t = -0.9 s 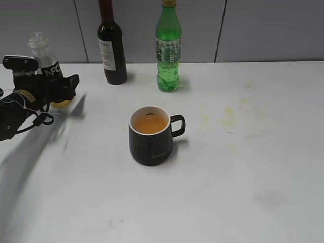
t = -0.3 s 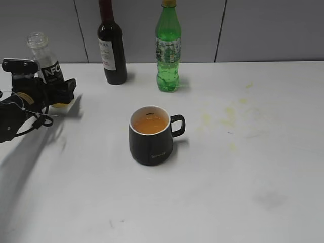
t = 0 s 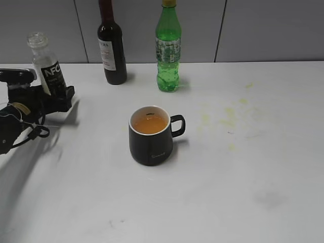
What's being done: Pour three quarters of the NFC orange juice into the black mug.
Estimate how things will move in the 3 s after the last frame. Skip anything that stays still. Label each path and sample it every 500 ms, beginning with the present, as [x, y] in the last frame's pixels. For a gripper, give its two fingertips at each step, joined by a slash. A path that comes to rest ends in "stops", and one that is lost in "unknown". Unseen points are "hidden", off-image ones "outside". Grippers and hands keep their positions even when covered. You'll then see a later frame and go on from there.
robot's left gripper: [47, 85]/[72, 89] [19, 86]/[48, 90] outside/[12, 92] outside outside stops

